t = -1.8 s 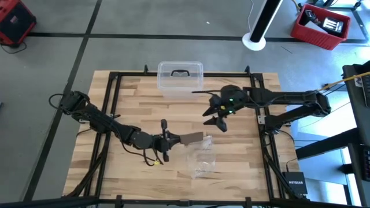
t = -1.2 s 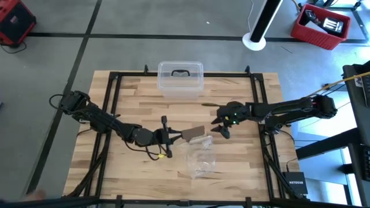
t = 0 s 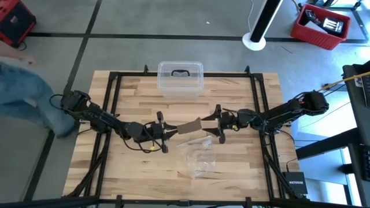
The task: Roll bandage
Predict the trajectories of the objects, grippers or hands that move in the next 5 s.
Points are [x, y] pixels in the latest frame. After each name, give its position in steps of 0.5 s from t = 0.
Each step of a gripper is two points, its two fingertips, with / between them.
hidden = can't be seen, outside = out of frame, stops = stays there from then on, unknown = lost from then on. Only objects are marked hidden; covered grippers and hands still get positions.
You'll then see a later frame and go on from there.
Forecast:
brown elastic bandage: [189, 126] [189, 127] [190, 128] [190, 125] [188, 118] [190, 123] stops
robot's right gripper: [202, 128]/[201, 120] [200, 132]/[199, 123] [194, 136]/[193, 132] [193, 131]/[193, 130] [193, 131]/[193, 129] [194, 131]/[194, 123] [194, 131]/[193, 124] [195, 131]/[195, 123] [201, 129]/[200, 121] [199, 129]/[198, 122] [198, 128]/[198, 127]

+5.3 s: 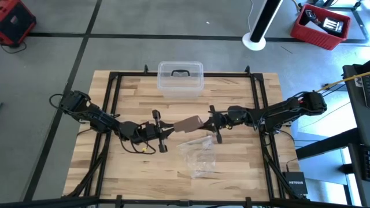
brown elastic bandage: [188, 124] [192, 124] [193, 127] [193, 128] [193, 126] [192, 125] [191, 126] [192, 127] [192, 130] [193, 131] [193, 132]
robot's left gripper: [179, 126]/[179, 127] [178, 115]/[178, 116] [182, 115]/[183, 116] [184, 124]/[185, 125] [187, 136]/[187, 137] stops
robot's right gripper: [198, 128]/[198, 128] [201, 142]/[201, 142] [200, 155]/[200, 155] [193, 133]/[193, 132] [184, 112]/[184, 111] [187, 112]/[187, 112] [186, 120]/[187, 112] [187, 120]/[189, 111] [188, 122]/[190, 113] [189, 121]/[190, 113] [190, 116]/[192, 107]

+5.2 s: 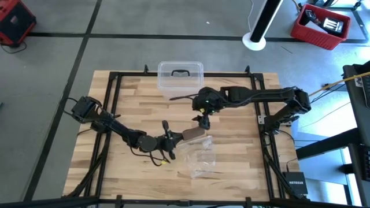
brown elastic bandage: [194, 133] [193, 133] [193, 134] [193, 135] [193, 135] [192, 135] [192, 135] [192, 135] [190, 136] [187, 137] [186, 137]
robot's left gripper: [186, 135]/[186, 136] [186, 134]/[186, 135] [186, 135]/[186, 135] [186, 137]/[186, 137] [185, 137]/[185, 137] [185, 137]/[185, 137] [185, 137]/[185, 137] [185, 133]/[185, 134] [186, 134]/[186, 135] [184, 137]/[184, 137] [175, 139]/[175, 139]
robot's right gripper: [192, 120]/[193, 111] [203, 137]/[199, 125] [191, 142]/[188, 129] [191, 147]/[187, 136] [196, 141]/[192, 129] [200, 139]/[197, 127] [196, 145]/[193, 133] [196, 148]/[192, 137] [190, 149]/[187, 138] [189, 143]/[186, 130] [196, 145]/[193, 132]

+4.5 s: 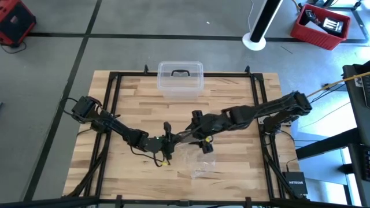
brown elastic bandage: [187, 137] [186, 137] [184, 138] [183, 138] [183, 138] [177, 142] [172, 144] [169, 143] [165, 145] [160, 146] [157, 146]
robot's left gripper: [184, 137]/[184, 137] [175, 139]/[175, 139] [174, 138]/[174, 139] [174, 138]/[174, 139] [174, 136]/[175, 139] [171, 142]/[171, 147] [165, 143]/[166, 147] [165, 141]/[166, 145] [163, 139]/[164, 145] [161, 131]/[162, 136] [168, 138]/[169, 144]
robot's right gripper: [189, 143]/[186, 130] [196, 145]/[193, 132] [191, 144]/[190, 132] [187, 143]/[186, 132] [184, 143]/[183, 132] [185, 143]/[184, 132] [184, 143]/[183, 132] [180, 143]/[180, 132] [182, 144]/[181, 133] [182, 144]/[181, 133] [191, 157]/[188, 146]

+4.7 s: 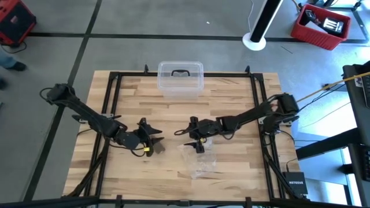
robot's left gripper: [162, 132]/[164, 137] [172, 144]/[173, 150] [187, 158]/[187, 165] [188, 158]/[189, 163] [186, 167]/[186, 173] [189, 146]/[191, 151] [190, 152]/[191, 156] [192, 154]/[193, 159] [193, 153]/[193, 154] [192, 156]/[192, 156] [189, 146]/[189, 146]
robot's right gripper: [184, 145]/[182, 134] [197, 164]/[193, 152] [213, 182]/[208, 169] [209, 182]/[207, 169] [223, 180]/[221, 168] [208, 163]/[209, 151] [208, 163]/[209, 152] [205, 164]/[206, 153] [204, 163]/[206, 152] [205, 168]/[205, 156] [202, 168]/[199, 153]

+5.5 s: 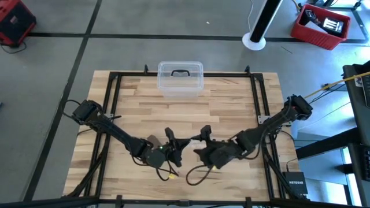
clear plastic bag: [198, 148] [199, 148] [199, 150] [197, 150] [194, 150] [189, 150] [178, 145] [166, 141] [158, 138] stops
robot's left gripper: [190, 139]/[190, 139] [190, 139]/[190, 139] [191, 144]/[191, 144] [186, 140]/[186, 147] [188, 137]/[189, 143] [188, 138]/[189, 142] [186, 129]/[186, 129] [173, 135]/[174, 135] [152, 131]/[152, 131] [151, 128]/[151, 129] [153, 132]/[153, 132]
robot's right gripper: [194, 152]/[192, 140] [195, 147]/[194, 138] [195, 143]/[195, 143] [194, 141]/[194, 141] [192, 145]/[192, 145] [191, 150]/[191, 150] [187, 161]/[187, 160] [171, 146]/[171, 146] [156, 140]/[156, 140] [158, 150]/[158, 143] [156, 155]/[155, 143]

